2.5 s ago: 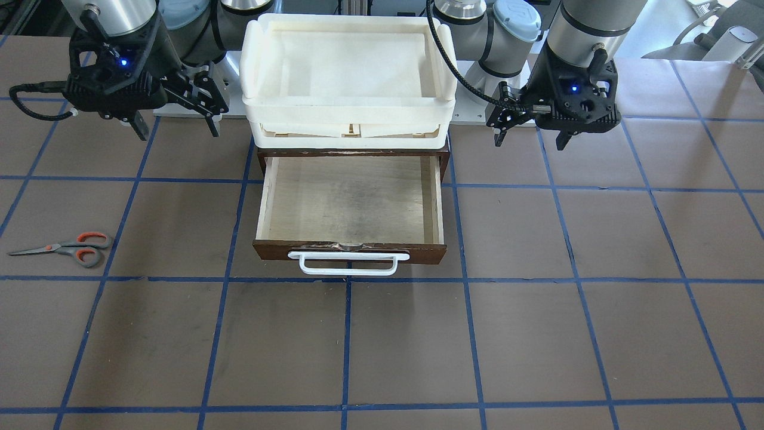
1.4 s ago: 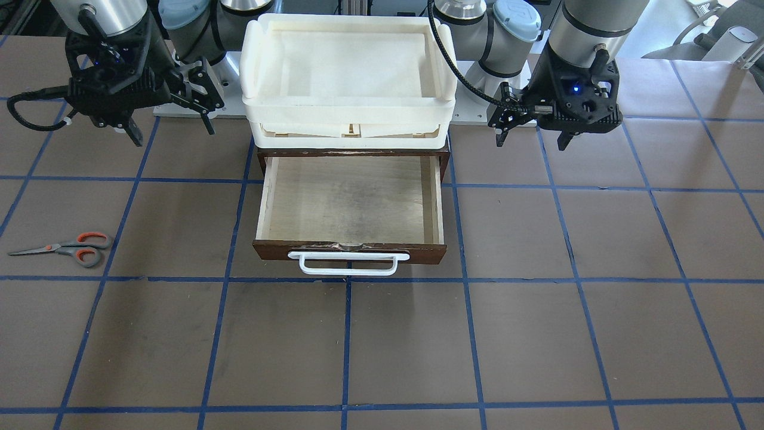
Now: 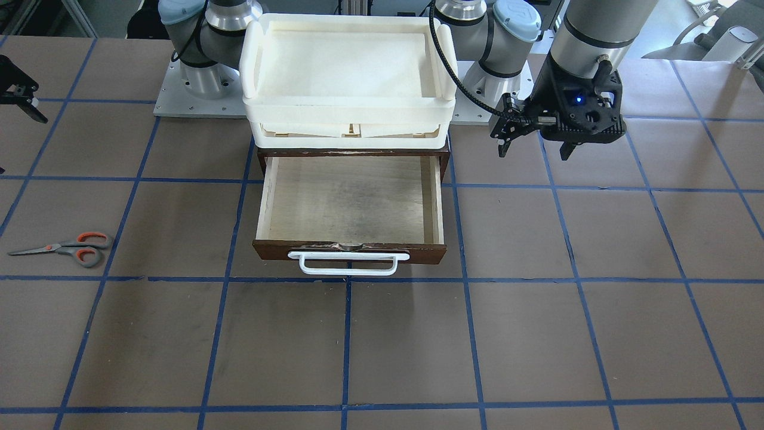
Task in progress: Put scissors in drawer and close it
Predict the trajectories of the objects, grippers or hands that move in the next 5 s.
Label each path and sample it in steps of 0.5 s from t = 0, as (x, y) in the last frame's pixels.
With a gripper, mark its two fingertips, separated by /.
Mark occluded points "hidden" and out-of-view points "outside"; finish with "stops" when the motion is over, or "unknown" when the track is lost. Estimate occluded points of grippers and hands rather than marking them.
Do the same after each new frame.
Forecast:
orange-handled scissors: (67, 248) (67, 248) (67, 248) (67, 248) (67, 248) (67, 248) (67, 246) (68, 243) (66, 241) (62, 239) (57, 237)
robot's right gripper: (61, 128)/(30, 175) (63, 165)/(44, 210) (69, 198)/(58, 240) (80, 216)/(68, 253) (95, 212)/(86, 247) (101, 209)/(92, 244) (102, 208)/(95, 242) (103, 211)/(97, 240) (105, 215)/(100, 239) (101, 220)/(99, 234) (93, 220)/(90, 234)

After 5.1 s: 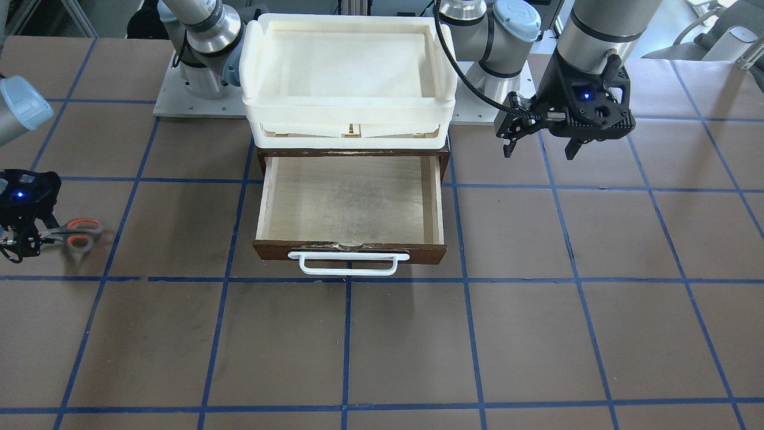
orange-handled scissors: (56, 237) (31, 225) (13, 210) (100, 197) (188, 184) (272, 181) (349, 196) (354, 208) stops
robot's right gripper: (90, 220)/(87, 234) (60, 216)/(56, 231) (26, 206)/(19, 224) (61, 188)/(52, 208) (160, 176)/(153, 195) (294, 159)/(294, 177) (354, 175)/(357, 192) (361, 186)/(365, 202) (362, 184)/(365, 201) (367, 182)/(369, 199) (370, 183)/(371, 199)

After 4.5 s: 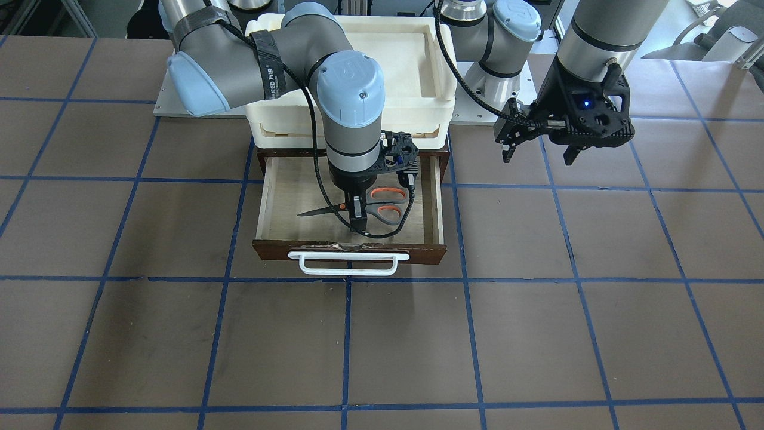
robot's left gripper: (571, 152)/(513, 152) (571, 155)/(513, 154) (572, 155)/(514, 155) (573, 155)/(515, 156) (578, 156)/(520, 158) (581, 179)/(522, 184) (556, 220)/(497, 226) (509, 259)/(453, 263) (469, 282)/(416, 285) (435, 292)/(386, 300) (416, 287)/(371, 298)
robot's right gripper: (367, 182)/(369, 199) (370, 183)/(371, 199) (370, 179)/(372, 203) (368, 166)/(369, 209) (343, 163)/(329, 208) (258, 143)/(214, 183) (236, 132)/(177, 156) (228, 132)/(164, 146) (226, 134)/(163, 145) (226, 134)/(163, 139) (227, 134)/(164, 139)

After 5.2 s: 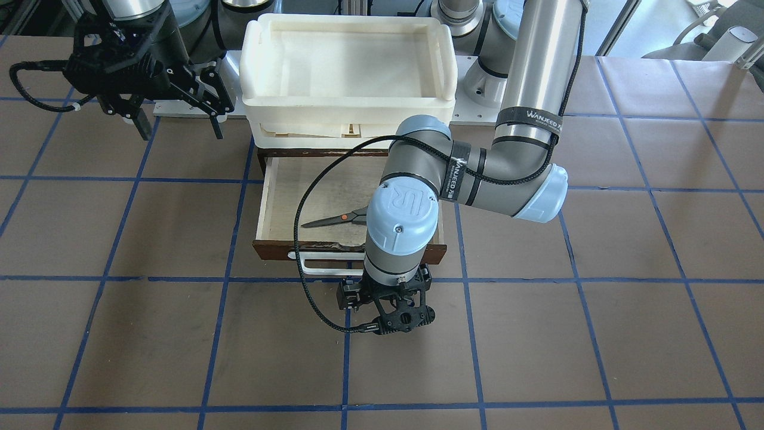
orange-handled scissors: (361, 217) (361, 217) (361, 217) (361, 214) (361, 208) (361, 201) (361, 194) (361, 187) (361, 179) hidden hidden
wooden drawer with white handle: (350, 211) (350, 211) (350, 211) (350, 208) (350, 203) (351, 197) (351, 191) (352, 185) (352, 179) (352, 172) (353, 165)
robot's left gripper: (416, 283)/(370, 294) (417, 272)/(372, 283) (418, 263)/(373, 275) (417, 257)/(372, 268) (418, 244)/(372, 256) (418, 236)/(373, 248) (418, 231)/(373, 243) (418, 223)/(374, 234) (418, 212)/(374, 224) (414, 199)/(370, 211) (410, 190)/(367, 200)

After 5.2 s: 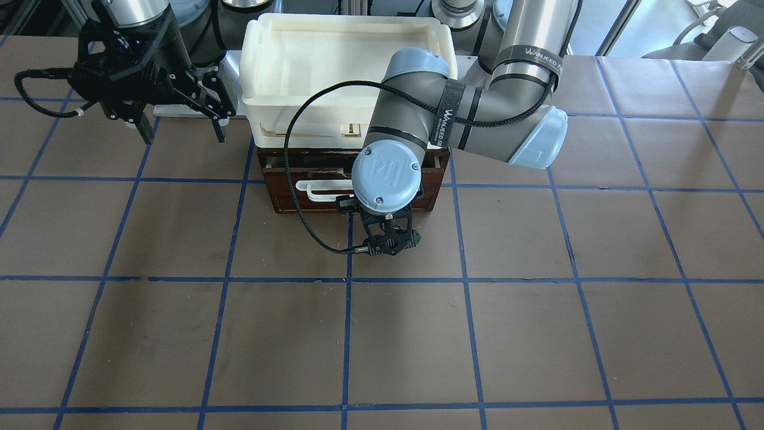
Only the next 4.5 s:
robot's left gripper: (411, 185)/(367, 196) (412, 179)/(369, 190) (412, 172)/(369, 183) (414, 170)/(371, 181) (424, 184)/(378, 195) (458, 218)/(407, 229) (544, 226)/(485, 230) (589, 193)/(524, 195) (586, 175)/(523, 177) (592, 176)/(529, 178)

